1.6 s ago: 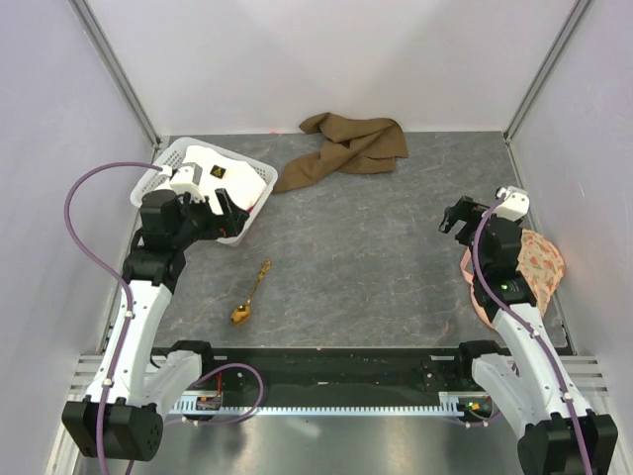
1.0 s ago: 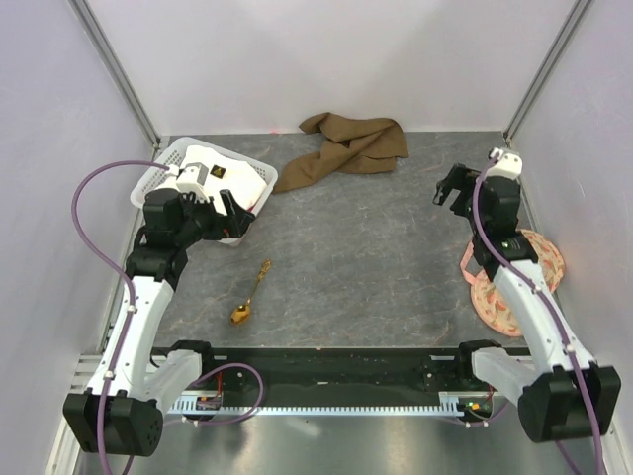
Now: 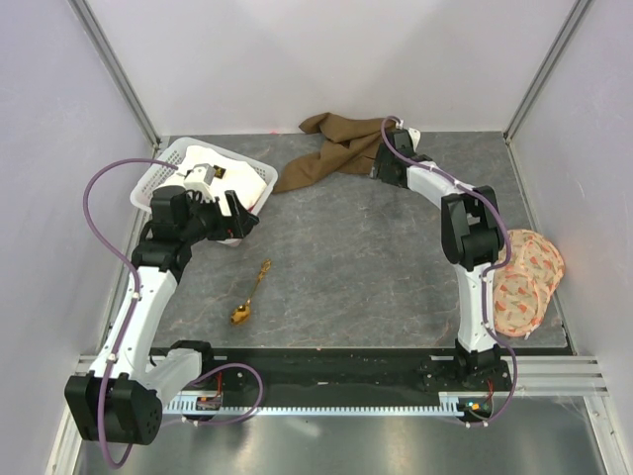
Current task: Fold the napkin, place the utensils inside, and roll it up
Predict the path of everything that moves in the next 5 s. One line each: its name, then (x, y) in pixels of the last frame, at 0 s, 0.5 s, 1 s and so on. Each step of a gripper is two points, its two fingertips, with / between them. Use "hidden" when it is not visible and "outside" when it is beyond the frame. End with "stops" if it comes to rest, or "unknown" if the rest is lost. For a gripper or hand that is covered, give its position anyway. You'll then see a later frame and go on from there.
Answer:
brown cloth napkin: (348, 149) (348, 149) (348, 150) (361, 169) (389, 208) (397, 217) (401, 219) (395, 206) (378, 215) (362, 241) (359, 242)
robot's left gripper: (231, 219)/(257, 218) (233, 220)/(259, 219) (235, 220)/(260, 220) (250, 223)/(274, 227) (316, 237)/(339, 245) (356, 223)/(380, 232) (374, 232)/(375, 233) (380, 182)/(380, 182) (336, 187)/(357, 188) (298, 227)/(322, 227) (311, 255)/(332, 256)
robot's right gripper: (378, 175)/(398, 181) (387, 168)/(401, 176) (387, 165)/(391, 168) (397, 190)/(397, 190) (428, 228)/(428, 228) (425, 250)/(425, 250) (424, 250)/(424, 250) (416, 253)/(416, 253) (378, 280)/(378, 280) (327, 278)/(345, 277) (370, 287)/(393, 285)

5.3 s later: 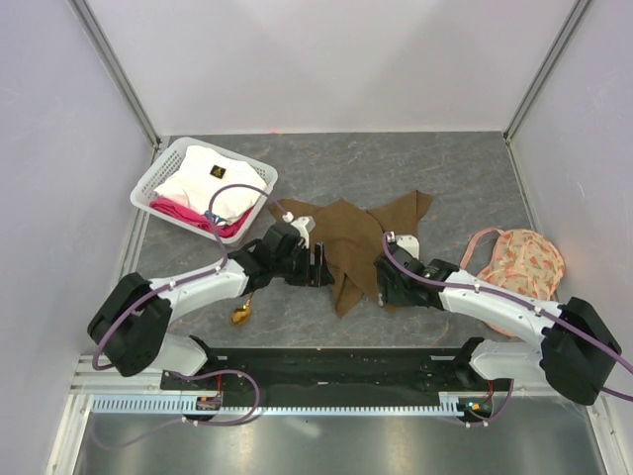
brown cloth napkin: (359, 242) (359, 242) (358, 233) (357, 224) (363, 220) (360, 231) (352, 239) (352, 239) (352, 239) (353, 238) (352, 225)
robot's left gripper: (313, 278)/(333, 279) (316, 313)/(334, 311) (334, 313)/(342, 311) (330, 292)/(330, 292) (271, 219)/(271, 219) (261, 244)/(261, 244) (267, 252)/(267, 252) (268, 251)/(268, 251) (269, 252)/(269, 252) (269, 252)/(269, 252) (265, 222)/(265, 222)
robot's right gripper: (383, 299)/(405, 298) (387, 304)/(404, 303) (382, 308)/(397, 307) (390, 278)/(390, 278) (426, 144)/(426, 144) (431, 149)/(446, 153) (408, 262)/(421, 263) (413, 290)/(423, 292) (410, 289)/(418, 291) (415, 290)/(415, 290) (432, 218)/(432, 218)

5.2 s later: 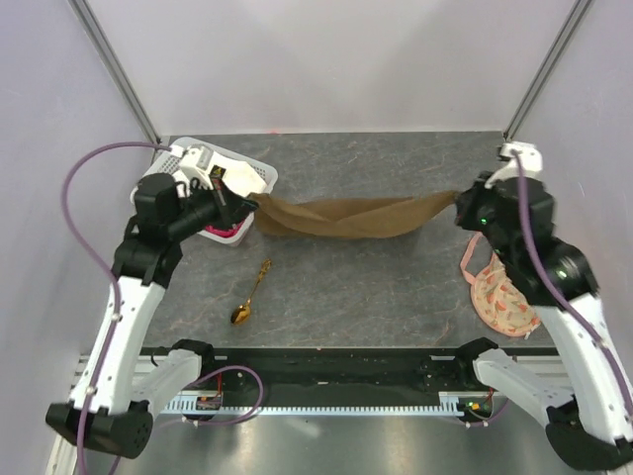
brown cloth napkin: (351, 216) (366, 220) (383, 214) (407, 161) (388, 216) (371, 247) stops
robot's left gripper: (257, 203)/(257, 203) (234, 162)/(234, 162) (279, 147)/(279, 147) (244, 149)/(244, 149) (256, 135)/(256, 135) (295, 160)/(309, 153) (291, 140)/(312, 134) (247, 189)/(271, 183) (226, 199)/(254, 196) (221, 204)/(250, 201) (219, 200)/(248, 199)
robot's right gripper: (458, 195)/(458, 195) (547, 151)/(547, 151) (484, 126)/(484, 126) (581, 140)/(581, 140) (543, 125)/(543, 125) (458, 160)/(469, 164) (432, 165)/(457, 172) (340, 237)/(360, 232) (259, 300)/(276, 286) (256, 292)/(273, 278) (265, 296)/(281, 285)

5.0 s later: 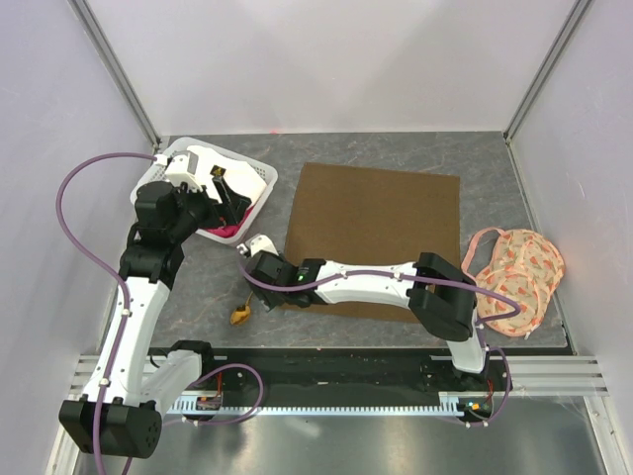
brown cloth napkin: (372, 244) (372, 244) (372, 244) (368, 247) (366, 250) (372, 251) (385, 243) (394, 234) (399, 229) (402, 225) (403, 224)
robot's right gripper: (265, 297)/(281, 285) (272, 303)/(284, 294) (271, 301)/(279, 295) (273, 302)/(277, 299) (268, 305)/(268, 305) (300, 275)/(300, 275) (365, 233)/(365, 233) (397, 198)/(397, 198) (415, 189)/(415, 189) (425, 182)/(425, 182) (429, 181)/(429, 181)

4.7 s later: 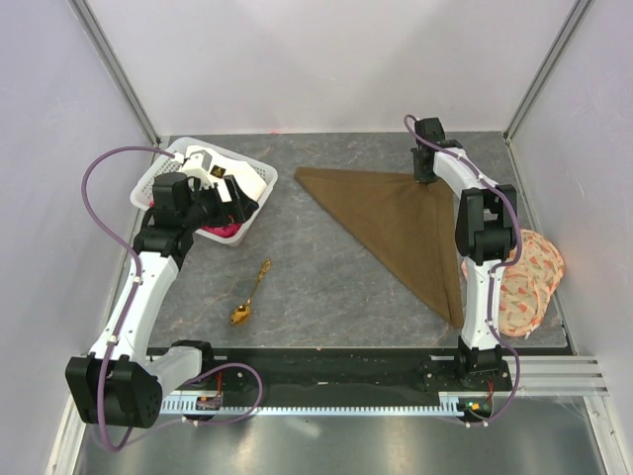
robot's left gripper: (229, 207)/(256, 204) (229, 207)/(256, 204) (229, 207)/(256, 204) (229, 207)/(256, 204) (229, 207)/(256, 204) (229, 207)/(256, 204) (229, 208)/(256, 204) (230, 208)/(257, 204) (228, 210)/(255, 206) (248, 269)/(267, 264) (247, 287)/(267, 283)
robot's right gripper: (428, 182)/(428, 182) (433, 177)/(433, 177) (439, 171)/(439, 171) (445, 167)/(445, 167) (447, 175)/(447, 175) (449, 173)/(449, 173) (441, 174)/(462, 172) (432, 181)/(454, 181) (317, 253)/(334, 247) (318, 236)/(338, 232) (336, 236)/(357, 233)

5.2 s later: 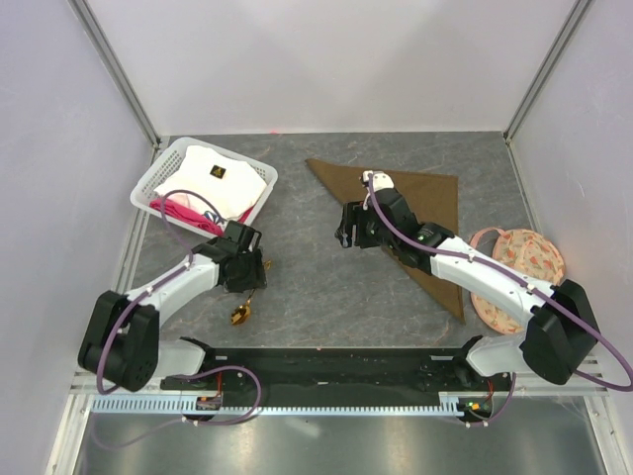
gold spoon: (249, 296) (250, 296) (267, 290) (290, 283) (302, 282) (302, 282) (302, 282) (301, 281) (331, 248) (371, 213) (391, 220)
robot's left gripper: (243, 290)/(264, 286) (252, 286)/(256, 285) (263, 282)/(263, 282) (294, 272)/(294, 272) (293, 275)/(309, 268) (233, 227)/(258, 219) (227, 225)/(254, 221) stops
robot's right gripper: (337, 233)/(359, 230) (338, 233)/(359, 230) (337, 235)/(358, 232) (337, 244)/(358, 241) (337, 256)/(356, 253) (304, 275)/(323, 268) (298, 281)/(311, 276) (302, 278)/(302, 278) (325, 261)/(325, 261) (371, 211)/(371, 211) (389, 217)/(389, 217)

